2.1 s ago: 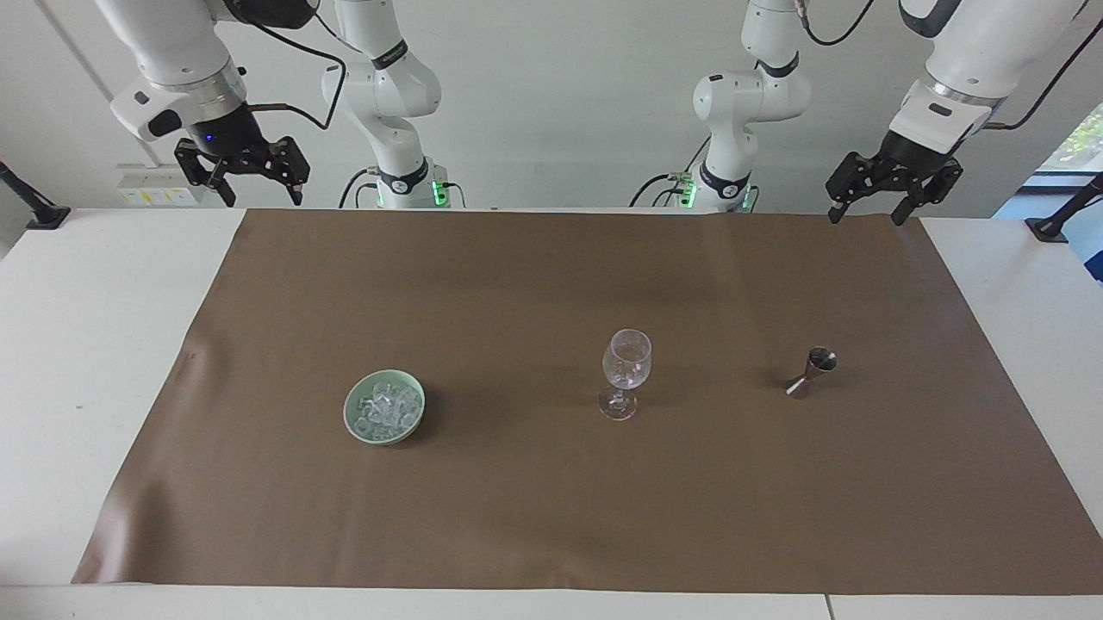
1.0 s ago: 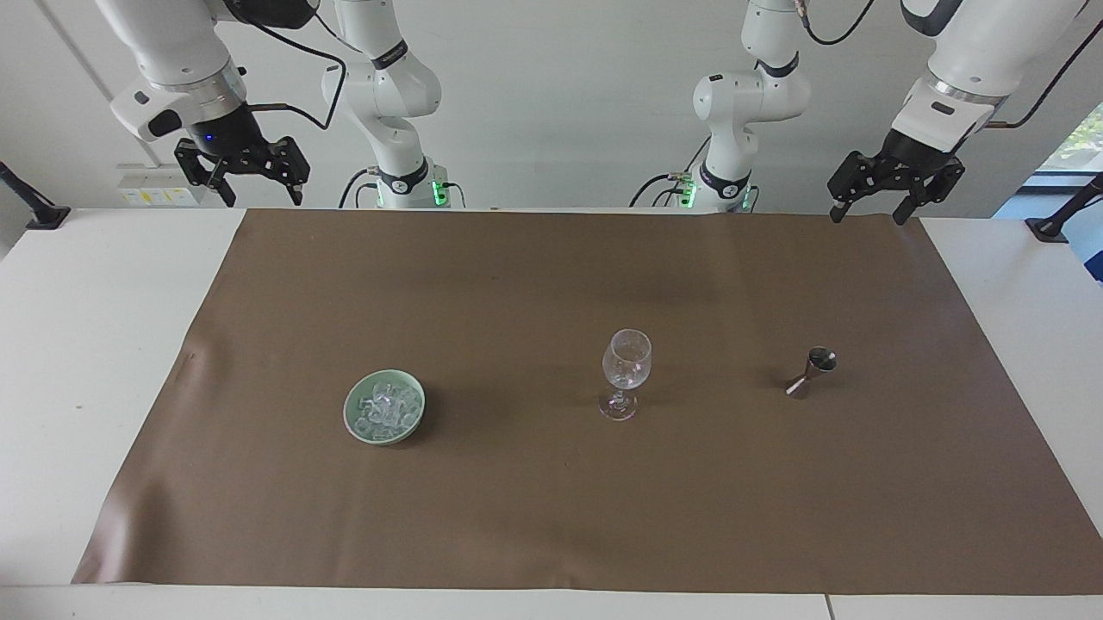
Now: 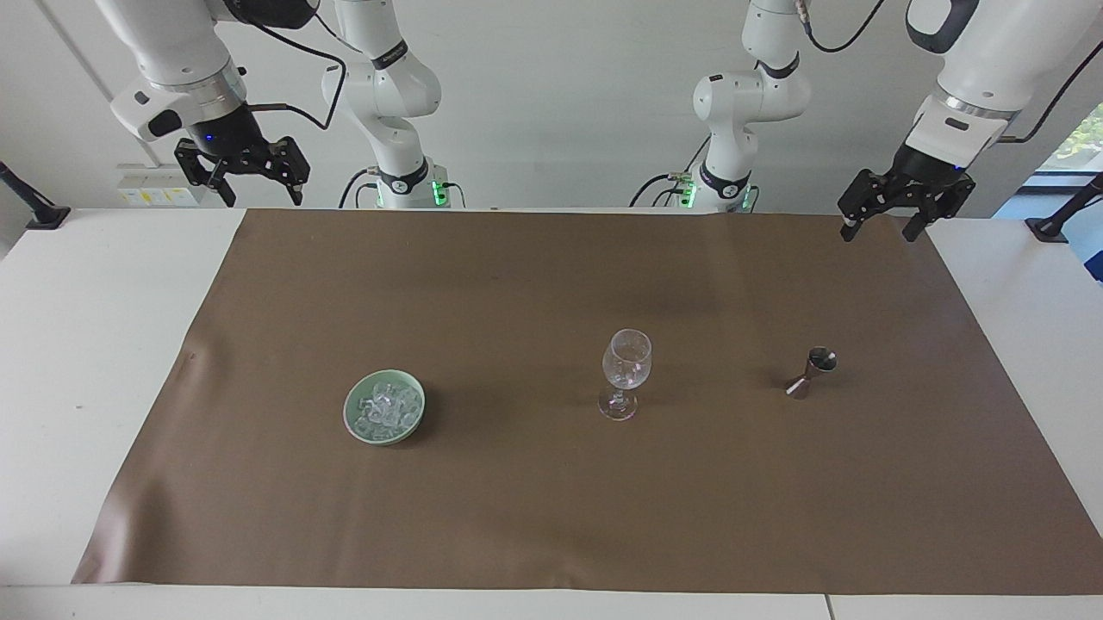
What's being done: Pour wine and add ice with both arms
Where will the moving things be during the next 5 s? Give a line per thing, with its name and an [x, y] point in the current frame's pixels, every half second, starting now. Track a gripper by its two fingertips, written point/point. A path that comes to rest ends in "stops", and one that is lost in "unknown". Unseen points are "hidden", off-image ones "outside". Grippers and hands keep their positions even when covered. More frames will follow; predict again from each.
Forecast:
robot's left gripper: [849, 237]/[907, 236] [850, 248]/[901, 246] [873, 273]/[907, 262] [874, 298]/[884, 269] [863, 330]/[857, 291] [864, 347]/[848, 307] [866, 355]/[845, 314] [860, 371]/[837, 329] [853, 386]/[827, 344] [839, 387]/[815, 346] [824, 395]/[799, 354]

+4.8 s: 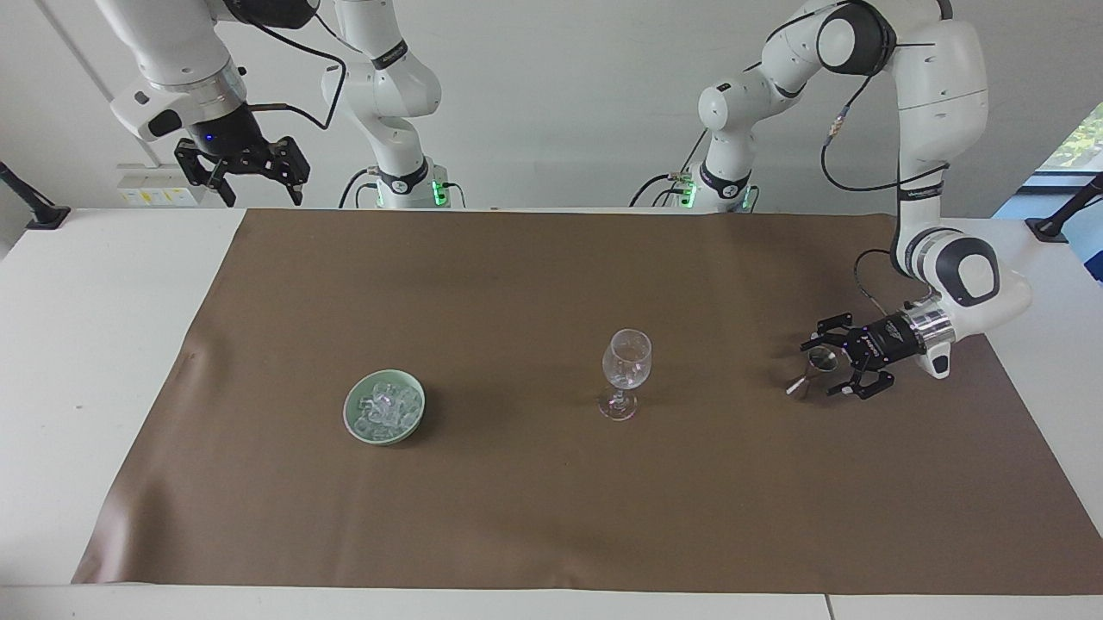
metal jigger: [810, 372] [810, 372] [810, 372] [810, 372] [810, 372] [808, 370] [808, 370] [807, 370] [802, 366] [783, 355] [749, 349]
robot's left gripper: [829, 393]/[804, 352] [817, 397]/[793, 356] [812, 394]/[792, 361] [807, 391]/[793, 367] [805, 389]/[794, 370] [802, 386]/[795, 374] [802, 385]/[796, 375] [799, 384]/[794, 374] [798, 383]/[792, 373] [777, 370]/[772, 360] [745, 366]/[740, 355]

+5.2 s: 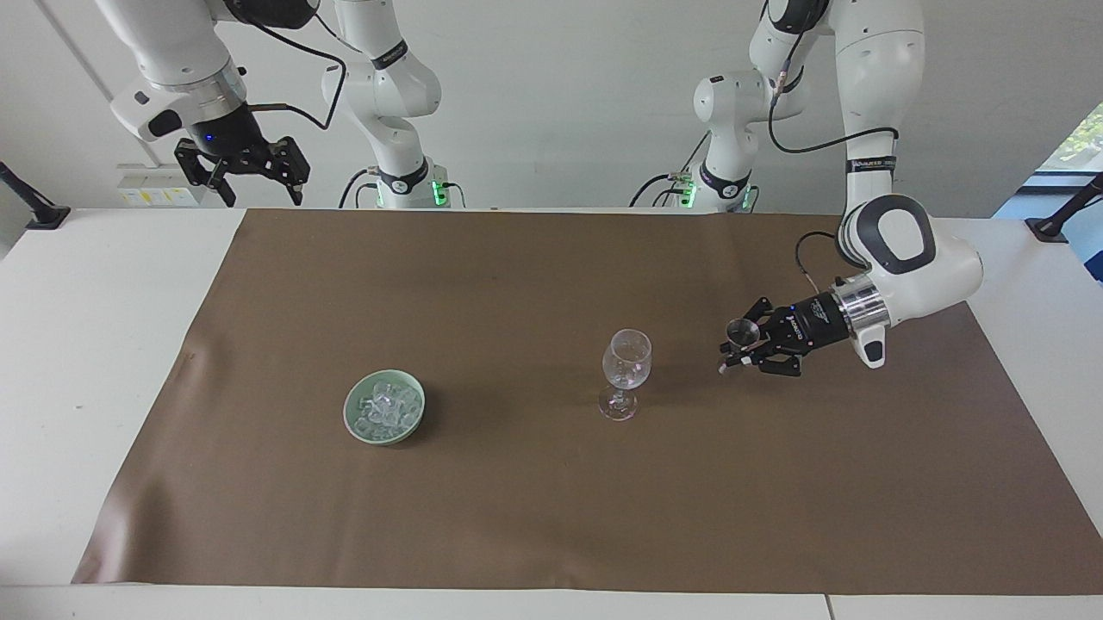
metal jigger: [734, 346] [712, 332] [696, 334] [689, 342] [688, 350] [684, 357] [679, 361] stops
robot's left gripper: [727, 363]/[722, 352] [704, 348]/[700, 337] [690, 353]/[685, 342] [689, 363]/[684, 352] [680, 370]/[674, 360] [683, 380]/[676, 370] [675, 381]/[668, 371] stops

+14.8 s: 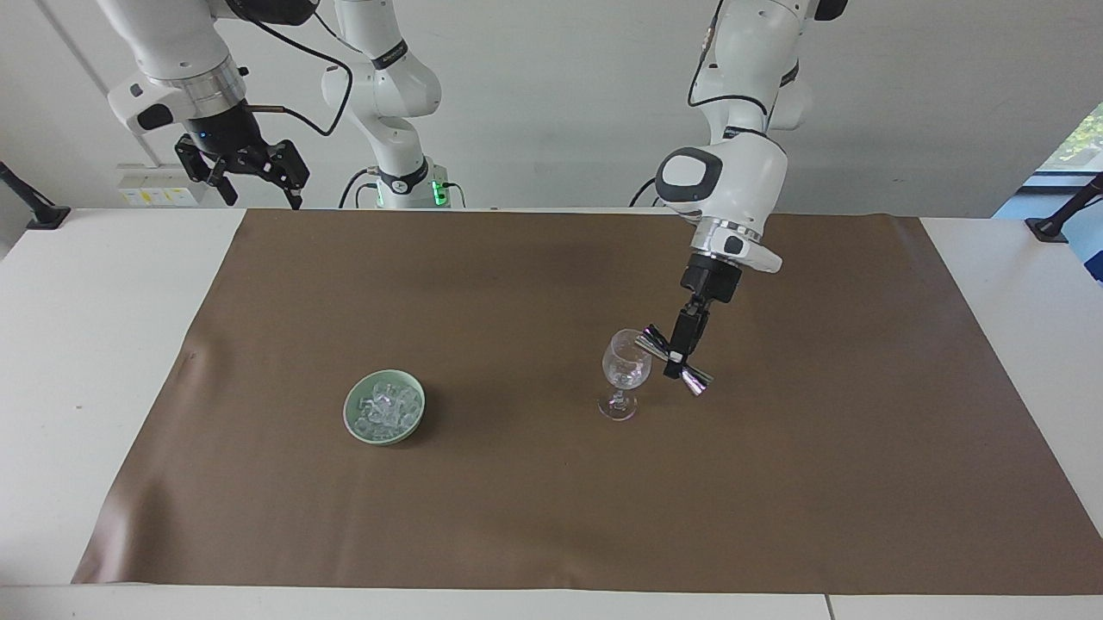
metal jigger: [674, 360] [674, 360] [674, 363] [674, 363] [675, 363] [676, 363] [673, 363] [696, 360] [736, 348] [755, 337] [769, 341]
robot's left gripper: [672, 377]/[674, 377] [671, 379]/[673, 378] [672, 381]/[674, 381] [673, 381]/[674, 381] [674, 382]/[676, 381] [675, 382]/[677, 381] [670, 382]/[672, 381] [688, 378]/[686, 375] [733, 365]/[729, 360] [752, 352]/[747, 344] [763, 359]/[758, 349]
robot's right gripper: [235, 201]/[295, 205] [235, 201]/[295, 205] [237, 205]/[297, 209] [238, 206]/[297, 210] [238, 206]/[298, 210] [238, 206]/[298, 210] [238, 206]/[298, 210] [238, 206]/[298, 210] [281, 236]/[339, 240] [333, 361]/[384, 366] [342, 379]/[390, 389]

